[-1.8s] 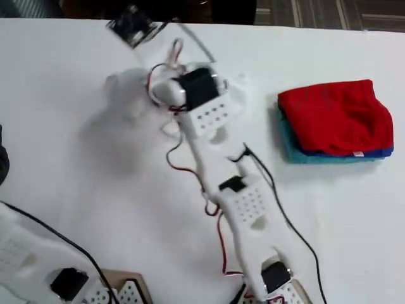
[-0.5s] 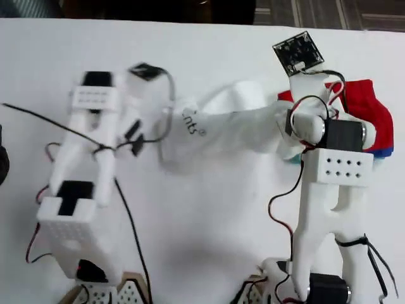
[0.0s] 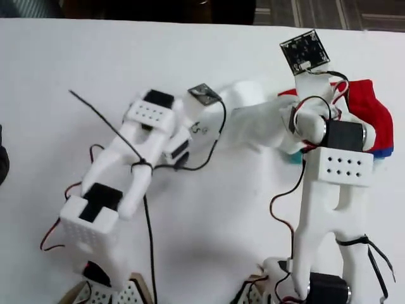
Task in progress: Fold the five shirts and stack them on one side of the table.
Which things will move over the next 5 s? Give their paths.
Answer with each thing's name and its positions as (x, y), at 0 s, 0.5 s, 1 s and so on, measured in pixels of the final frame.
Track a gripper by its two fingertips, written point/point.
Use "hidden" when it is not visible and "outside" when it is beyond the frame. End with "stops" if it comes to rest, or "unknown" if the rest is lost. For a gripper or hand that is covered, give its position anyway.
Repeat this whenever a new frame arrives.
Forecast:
white printed shirt: (229, 124) (233, 120) (231, 119) (232, 119) (234, 119) (237, 119) (237, 119) (229, 115) (216, 109) (200, 115) (188, 149)
left gripper: (178, 148)/(165, 136) (180, 129)/(172, 123) (170, 128)/(161, 123) (173, 129)/(164, 123) (186, 129)/(176, 122) (199, 130)/(187, 122) (194, 129)/(188, 124) (173, 121)/(169, 118) (141, 109)/(136, 107) (101, 118)/(96, 116) (90, 166)/(85, 164)
right gripper: (291, 115)/(296, 111) (291, 115)/(296, 111) (291, 115)/(296, 112) (291, 115)/(296, 112) (291, 115)/(296, 112) (291, 115)/(296, 112) (291, 116)/(296, 113) (284, 108)/(288, 105) (271, 94)/(276, 91) (261, 95)/(266, 92) (234, 155)/(239, 152)

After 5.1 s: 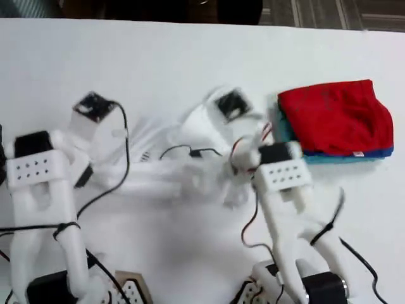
left gripper: (90, 176)/(85, 174) (99, 182)/(95, 180) stops
right gripper: (228, 169)/(232, 166) (223, 172)/(229, 167) (218, 163)/(228, 156) (230, 138)/(238, 134) (230, 131)/(241, 127) (210, 148)/(224, 139) (228, 142)/(240, 134) (245, 135)/(256, 130) (231, 140)/(242, 133) (210, 149)/(221, 139) (201, 142)/(212, 133)

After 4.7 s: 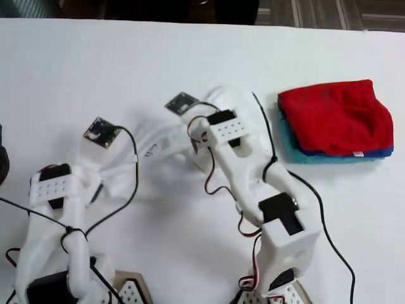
right gripper: (201, 152)/(213, 142) (201, 136)/(212, 128) (202, 119)/(211, 114) (200, 107)/(209, 103) (194, 110)/(204, 105) (187, 113)/(198, 107) (185, 114)/(195, 109) (186, 113)/(194, 109) (187, 113)/(192, 110) (193, 110)/(199, 107) (203, 99)/(208, 96)

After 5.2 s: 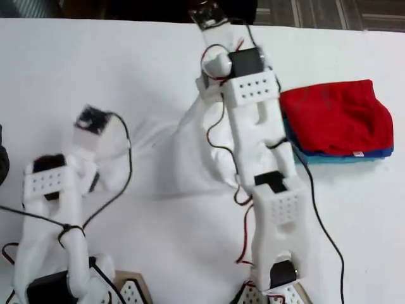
white printed shirt: (189, 148) (187, 123) (171, 121) (178, 154) (187, 206) (193, 219) (182, 207) (161, 172) (159, 150) (159, 142) (158, 142)
left gripper: (94, 173)/(90, 170) (72, 137)/(66, 135) (41, 110)/(33, 109) (28, 137)/(18, 135) (13, 157)/(5, 154) (6, 162)/(0, 158) (12, 151)/(7, 147) (35, 114)/(27, 113) (54, 82)/(48, 80) (65, 74)/(59, 73) (72, 77)/(67, 76)
right gripper: (208, 92)/(213, 89) (244, 61)/(249, 58) (266, 65)/(274, 60) (306, 106)/(317, 94) (341, 176)/(360, 153) (362, 214)/(386, 183) (335, 181)/(356, 153) (266, 75)/(275, 61) (239, 43)/(246, 40) (230, 49)/(237, 45) (226, 60)/(231, 57)

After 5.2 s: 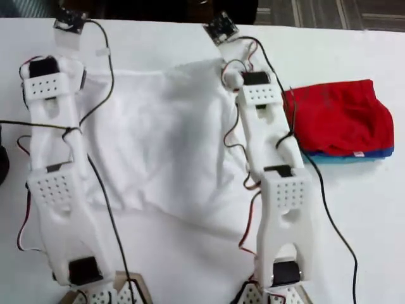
white printed shirt: (158, 144) (158, 149) (158, 153) (158, 156) (158, 157) (158, 161) (158, 166) (157, 170) (157, 172) stops
left gripper: (74, 81)/(69, 80) (76, 92)/(71, 91) (76, 93)/(71, 92) (76, 95)/(71, 94) (72, 100)/(67, 99) (64, 112)/(60, 110) (57, 127)/(54, 124) (58, 155)/(54, 152) (68, 178)/(63, 174) (74, 192)/(68, 187) (66, 171)/(57, 165)
right gripper: (225, 66)/(230, 63) (224, 85)/(237, 80) (216, 108)/(231, 101) (227, 116)/(237, 111) (232, 111)/(237, 109) (233, 115)/(238, 113) (235, 125)/(240, 122) (240, 157)/(245, 154) (243, 183)/(248, 180) (244, 200)/(249, 197) (237, 185)/(247, 179)

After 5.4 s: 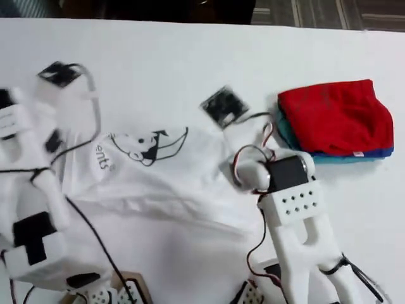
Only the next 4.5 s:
white printed shirt: (158, 175) (158, 176) (159, 173) (161, 168) stops
left gripper: (60, 155)/(49, 147) (84, 141)/(74, 136) (78, 137)/(73, 134) (80, 128)/(74, 125) (83, 129)/(72, 123) (81, 145)/(68, 137) (84, 161)/(71, 152) (87, 177)/(74, 167) (90, 191)/(76, 181) (90, 196)/(77, 185)
right gripper: (231, 174)/(245, 165) (224, 150)/(235, 144) (234, 135)/(239, 132) (236, 123)/(243, 120) (226, 127)/(239, 121) (217, 157)/(231, 149) (213, 176)/(226, 167) (209, 195)/(222, 185) (205, 212)/(218, 200) (206, 216)/(218, 205)

